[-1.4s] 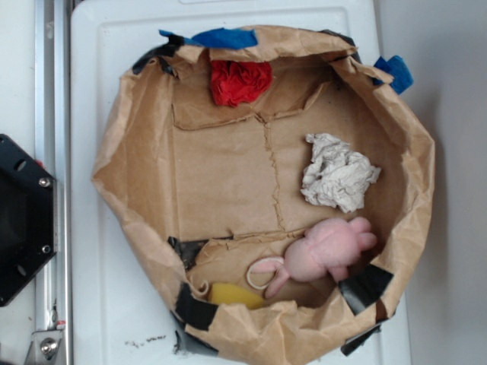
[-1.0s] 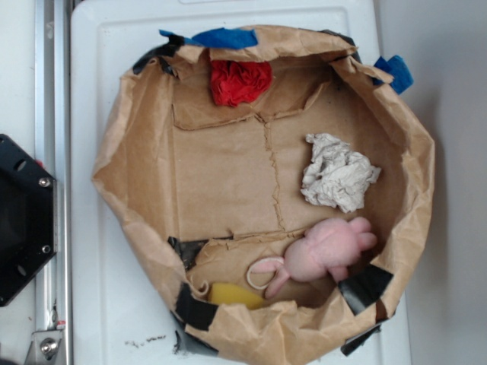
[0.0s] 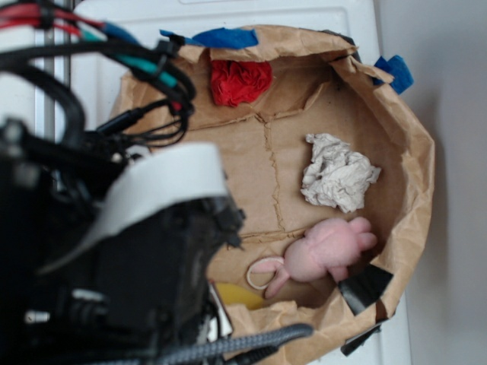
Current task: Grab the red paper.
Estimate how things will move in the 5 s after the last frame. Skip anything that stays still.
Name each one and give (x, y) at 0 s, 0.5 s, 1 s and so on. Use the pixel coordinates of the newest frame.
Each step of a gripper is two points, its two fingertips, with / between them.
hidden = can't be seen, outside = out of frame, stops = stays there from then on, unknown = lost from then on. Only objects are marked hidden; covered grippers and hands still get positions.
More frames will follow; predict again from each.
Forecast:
black robot gripper: (129, 194)/(194, 281) (151, 187)/(232, 265) (170, 182)/(270, 241) (190, 167)/(296, 211) (204, 152)/(306, 194) (191, 141)/(289, 177) (212, 113)/(295, 148) (228, 98)/(302, 135) (215, 90)/(287, 126) (215, 87)/(285, 122) (212, 82)/(285, 113)

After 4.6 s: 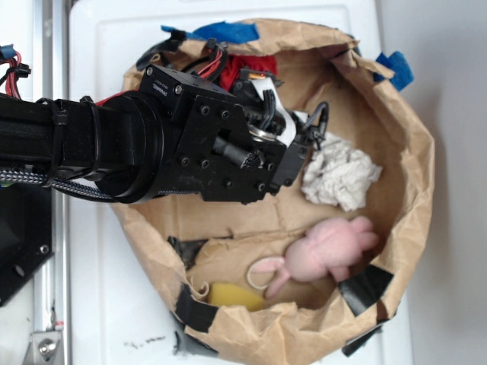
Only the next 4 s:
crumpled red paper: (245, 78) (246, 78) hidden (242, 70) (240, 69) (242, 69) (254, 71) (256, 73) hidden
black robot gripper: (215, 87)/(285, 122) (212, 81)/(285, 110) (219, 75)/(295, 96) (222, 73)/(300, 94) (216, 74)/(291, 95) (220, 74)/(279, 92) (240, 77)/(266, 87) (239, 82)/(264, 92) (217, 99)/(243, 108)

